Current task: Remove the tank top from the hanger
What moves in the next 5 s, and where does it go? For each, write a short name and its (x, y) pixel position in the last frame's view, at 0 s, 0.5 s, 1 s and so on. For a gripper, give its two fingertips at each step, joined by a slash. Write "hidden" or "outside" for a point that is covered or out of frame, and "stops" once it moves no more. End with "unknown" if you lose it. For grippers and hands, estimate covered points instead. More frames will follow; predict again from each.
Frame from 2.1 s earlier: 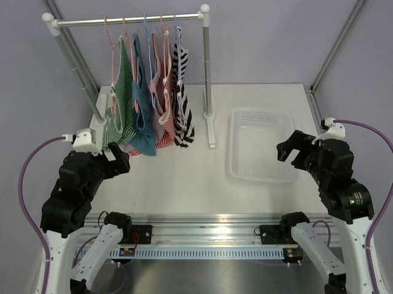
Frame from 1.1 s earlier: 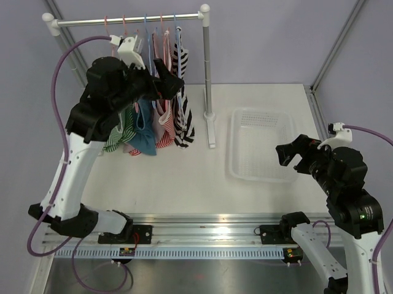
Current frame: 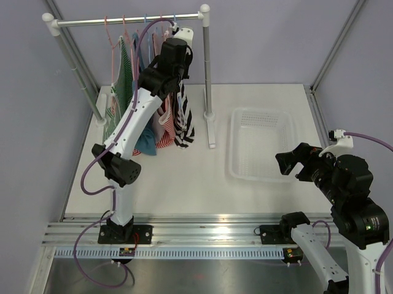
black-and-white striped tank top: (182, 95) (184, 96) (179, 93) (175, 130) (175, 166) (175, 166) (177, 164) (183, 160) (185, 159) (187, 166) (189, 174)
light blue hanger: (179, 66) (179, 61) (170, 56) (167, 105) (165, 158) (160, 170) (161, 169) (162, 157) (173, 108) (163, 78) (162, 91)
robot's left gripper: (177, 65)/(182, 66) (178, 61)/(178, 61) (170, 55)/(170, 55) (164, 123)/(164, 123) (158, 174)/(158, 174) (159, 176)/(159, 176) (158, 176)/(158, 176) (157, 173)/(157, 173) (174, 137)/(174, 137) (159, 88)/(159, 88) (165, 111)/(165, 111)
robot's right gripper: (277, 154)/(300, 157) (276, 154)/(298, 157) (275, 152)/(297, 155) (254, 139)/(271, 139) (207, 143)/(219, 143) (182, 148)/(197, 144) (195, 141)/(195, 141) (213, 129)/(213, 129) (210, 129)/(210, 129) (194, 149)/(194, 149) (189, 175)/(208, 168)

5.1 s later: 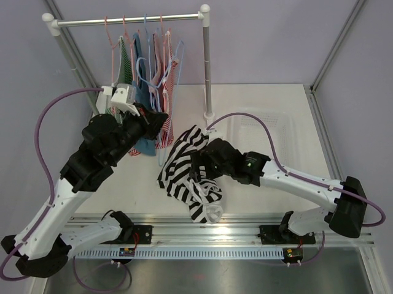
black-and-white striped tank top: (190, 175) (190, 175) (190, 175) (190, 175) (190, 175) (190, 175) (190, 175) (191, 175) (206, 162) (238, 137) (257, 143)
light blue hanger: (162, 93) (178, 77) (184, 60) (183, 52) (187, 54) (189, 57) (190, 58) (190, 58) (188, 58) stops
robot's left gripper: (167, 114)/(167, 114) (184, 82)/(184, 82) (188, 69)/(188, 69) (189, 60)/(189, 60) (185, 65)/(195, 64) (150, 64)/(176, 64) (109, 119)/(134, 118) (91, 146)/(119, 142) (89, 150)/(116, 146) (87, 149)/(115, 145) (95, 130)/(123, 129)
robot's right gripper: (191, 174)/(211, 168) (200, 163)/(221, 158) (208, 167)/(229, 161) (211, 177)/(230, 172) (211, 178)/(230, 172) (193, 178)/(211, 169) (187, 190)/(203, 178) (194, 185)/(194, 185) (202, 150)/(202, 150) (254, 111)/(254, 111) (259, 126)/(269, 127)

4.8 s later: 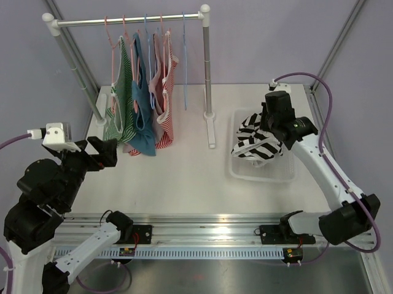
red-and-white striped tank top: (166, 101) (166, 101) (166, 101) (166, 101) (166, 101) (165, 98) (160, 93) (168, 112) (160, 152) (164, 169) (167, 171)
pink hanger: (166, 66) (166, 66) (166, 66) (166, 66) (166, 66) (165, 64) (156, 58) (152, 84) (136, 145) (154, 170) (161, 174)
robot's left gripper: (88, 140)/(116, 138) (110, 109)/(138, 110) (140, 74)/(165, 76) (156, 61)/(172, 62) (161, 65)/(168, 65) (163, 63)/(164, 63) (157, 52)/(158, 52) (151, 87)/(151, 87) (135, 152)/(135, 152) (155, 183)/(156, 183) (163, 177)/(163, 177)
robot's right gripper: (265, 121)/(265, 121) (258, 124)/(280, 127) (251, 124)/(272, 125) (246, 134)/(266, 133) (243, 138)/(260, 136) (243, 139)/(260, 137) (244, 139)/(261, 136) (243, 140)/(259, 137) (229, 144)/(241, 139) (192, 161)/(205, 153) (184, 153)/(192, 150)

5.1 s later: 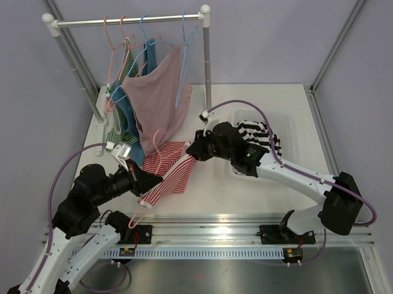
red-and-white striped tank top: (167, 170) (172, 167) (177, 162) (176, 166) (180, 174) (184, 177) stops
pink hanger: (161, 173) (163, 172) (166, 156) (153, 97) (133, 91) (135, 100) (149, 84) (161, 64) (167, 61) (172, 60) (174, 59)
robot's left gripper: (162, 177)/(163, 177) (161, 178)/(161, 178) (162, 175)/(162, 175) (152, 121)/(152, 121) (118, 99)/(119, 99) (138, 117)/(138, 117) (147, 85)/(148, 85) (162, 68)/(162, 68) (172, 61)/(172, 61) (155, 62)/(174, 61) (108, 98)/(133, 102)
robot's right gripper: (187, 151)/(189, 150) (208, 140)/(208, 140) (209, 125)/(209, 125) (206, 130)/(206, 130) (200, 155)/(200, 155) (190, 177)/(210, 170) (198, 170)/(219, 163) (205, 169)/(224, 162) (205, 176)/(224, 168) (192, 175)/(210, 165) (185, 178)/(202, 167)

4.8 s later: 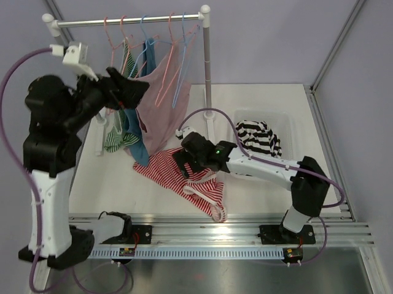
red-and-white striped tank top: (184, 176) (184, 176) (188, 178) (215, 155) (255, 133) (256, 144) stops
robot's left gripper: (124, 80)/(147, 82) (102, 126)/(127, 128) (96, 153)/(122, 149) (103, 155)/(127, 151) (103, 155)/(127, 151) (104, 155)/(128, 151) (93, 139)/(119, 134) (101, 106)/(129, 104) (120, 68)/(146, 71) (134, 56)/(154, 59) (147, 61)/(150, 62)
robot's right gripper: (183, 172)/(201, 161) (189, 186)/(205, 175) (199, 179)/(199, 179) (215, 131)/(215, 131) (267, 115)/(267, 115) (252, 129)/(252, 129) (253, 142)/(256, 142) (255, 122)/(275, 127) (251, 128)/(269, 130) (249, 143)/(264, 142) (248, 148)/(262, 145)

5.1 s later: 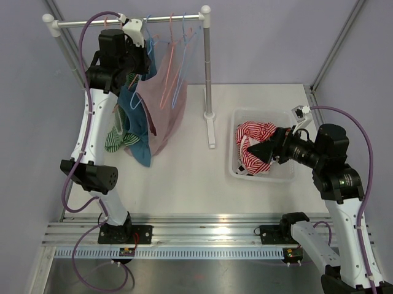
dusty pink tank top: (163, 100) (161, 98) (148, 99) (140, 153) (154, 187) (160, 193) (162, 192) (169, 187) (173, 184) (175, 189) (184, 194)
light blue hanger: (152, 62) (149, 58) (133, 61) (117, 120) (138, 162) (147, 169) (148, 166) (151, 160) (152, 148) (146, 115) (135, 80)
robot's left gripper: (149, 61)/(150, 61) (150, 56)/(150, 56) (134, 57)/(134, 57) (103, 107)/(103, 107) (139, 162)/(139, 162) (148, 163)/(148, 163) (148, 162)/(148, 162) (147, 163)/(147, 163) (147, 163)/(147, 163) (141, 132)/(141, 132) (126, 98)/(126, 98)
robot's right gripper: (248, 148)/(261, 145) (248, 149)/(260, 146) (248, 147)/(261, 144) (243, 141)/(253, 140) (214, 148)/(223, 145) (176, 152)/(191, 147) (183, 143)/(184, 143) (198, 142)/(199, 141) (216, 136)/(216, 136) (199, 147)/(199, 147) (196, 159)/(196, 159)

